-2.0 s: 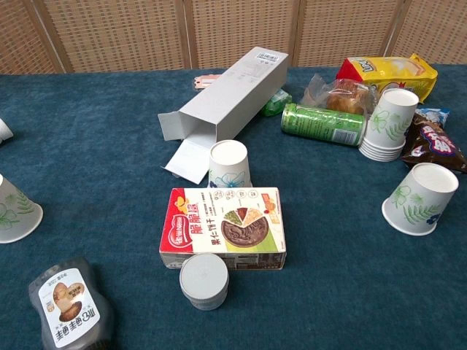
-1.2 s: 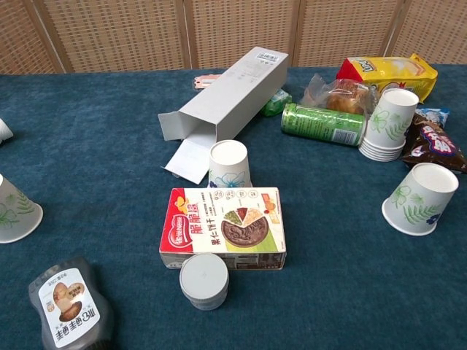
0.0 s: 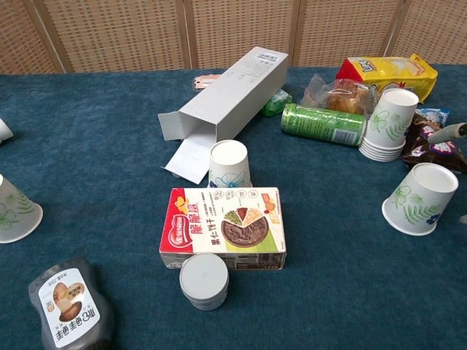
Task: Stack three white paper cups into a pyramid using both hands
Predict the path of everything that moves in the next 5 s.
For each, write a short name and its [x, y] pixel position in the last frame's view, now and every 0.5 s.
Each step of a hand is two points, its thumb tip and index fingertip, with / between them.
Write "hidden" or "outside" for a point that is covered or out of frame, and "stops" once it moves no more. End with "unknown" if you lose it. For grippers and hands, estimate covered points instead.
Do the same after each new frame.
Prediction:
white paper cup with green leaves: [420, 199] [420, 199] [412, 198] [360, 168] [318, 169] [299, 167] [285, 168] [274, 169] [271, 169] [273, 173] [272, 176]
right robot hand: [460, 219]/[430, 139] [433, 214]/[410, 163] [422, 209]/[404, 167] [370, 178]/[353, 137] [323, 178]/[310, 138] [303, 176]/[290, 136] [287, 177]/[274, 139] [276, 178]/[263, 139] [273, 180]/[258, 137] [285, 178]/[266, 118] [304, 163]/[283, 76]

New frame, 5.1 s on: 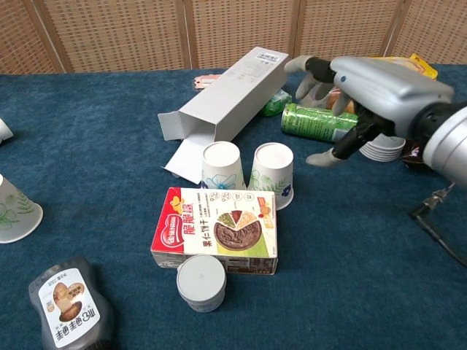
white paper cup with green flower: [7, 208] [7, 208] [7, 208] [7, 208] [7, 208] [7, 208] [7, 208] [7, 206] [21, 182] [65, 126] [144, 94]
right robot hand: [308, 160]/[286, 68] [371, 135]/[355, 39] [428, 131]/[416, 34] outside outside outside outside outside outside outside outside
left robot hand: outside outside outside outside outside outside [0, 215]/[22, 148] [0, 215]/[15, 177] [6, 191]/[29, 153] [48, 136]/[76, 93] [130, 103]/[158, 59]

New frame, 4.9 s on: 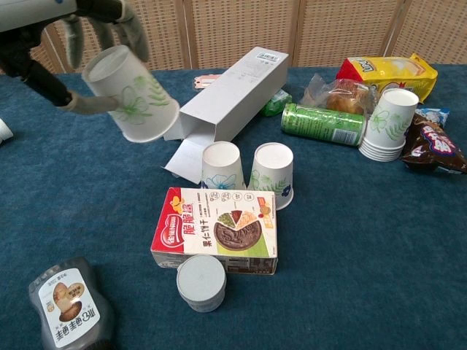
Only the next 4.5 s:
white paper cup with green flower: [131, 94] [197, 95] [236, 108] [246, 119] [251, 130] stops
left robot hand: [116, 104]/[144, 58] [186, 103]/[210, 60] [229, 115]/[252, 77] [244, 122]/[266, 85] [248, 121]/[276, 71] [203, 102]/[234, 33] [106, 82]/[124, 10] outside outside outside

